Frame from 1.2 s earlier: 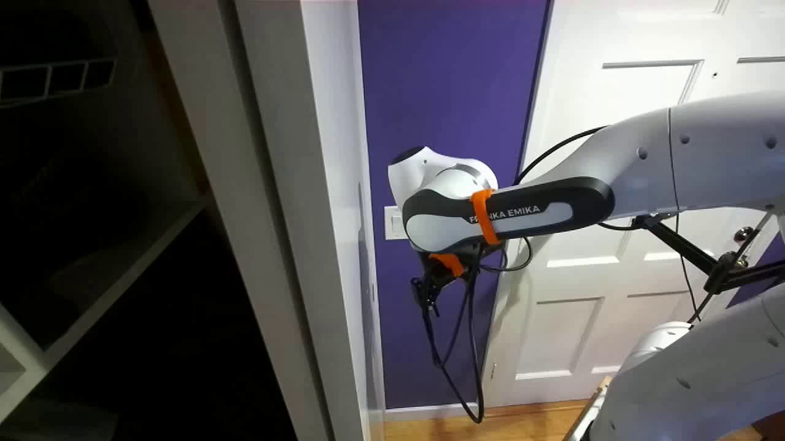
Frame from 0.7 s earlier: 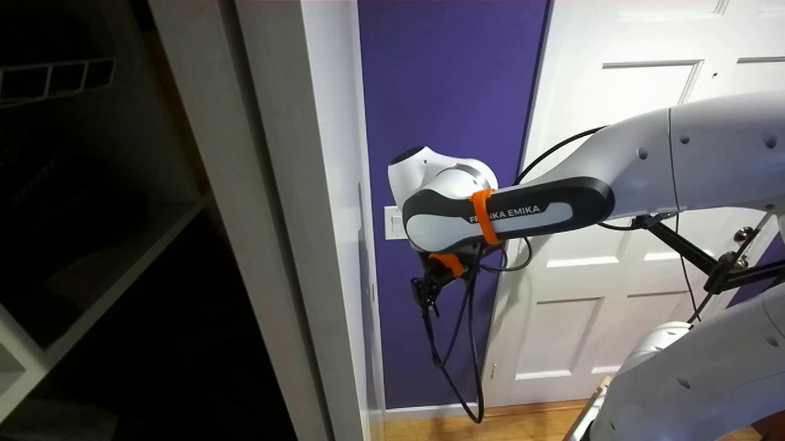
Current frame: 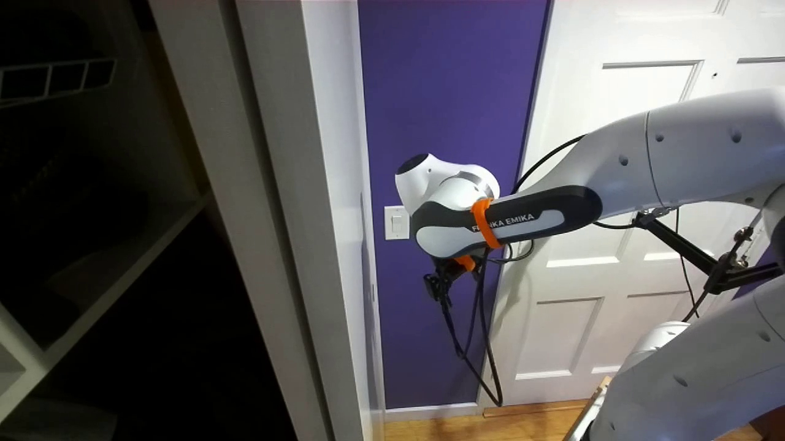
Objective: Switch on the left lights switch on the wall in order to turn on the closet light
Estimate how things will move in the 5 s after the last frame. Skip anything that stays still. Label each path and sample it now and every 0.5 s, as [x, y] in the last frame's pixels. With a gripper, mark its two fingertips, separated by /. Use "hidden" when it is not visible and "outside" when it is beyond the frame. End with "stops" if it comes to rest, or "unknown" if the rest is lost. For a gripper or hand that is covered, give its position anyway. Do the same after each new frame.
gripper: [478, 280]/[451, 302] [473, 268]/[445, 283] [474, 267]/[445, 279] [457, 250]/[427, 257] [447, 237]/[419, 241] [436, 230]/[410, 235] [431, 231]/[405, 236] [428, 233]/[402, 238] [418, 225]/[397, 230] [403, 226]/[396, 228] [397, 225]/[397, 225]

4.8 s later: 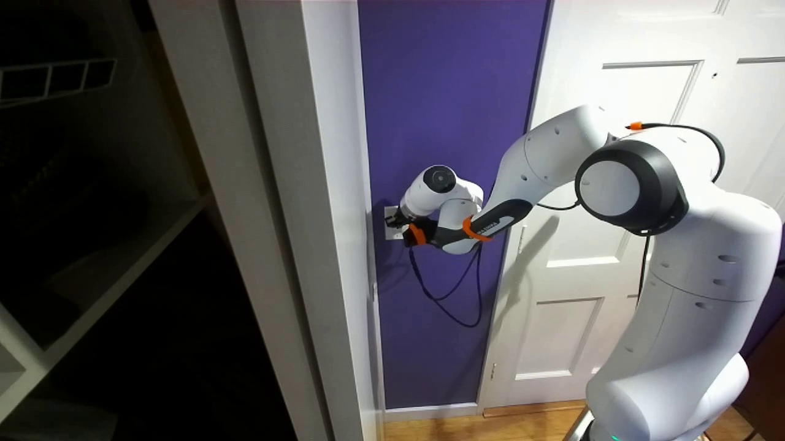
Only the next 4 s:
gripper: [398, 225]/[398, 226] [397, 223]/[397, 223] [397, 221]/[396, 221] [396, 219]/[395, 219] [399, 219]/[386, 222] [408, 225]/[383, 229] [415, 221]/[390, 228] [428, 215]/[403, 224] [432, 213]/[407, 223]

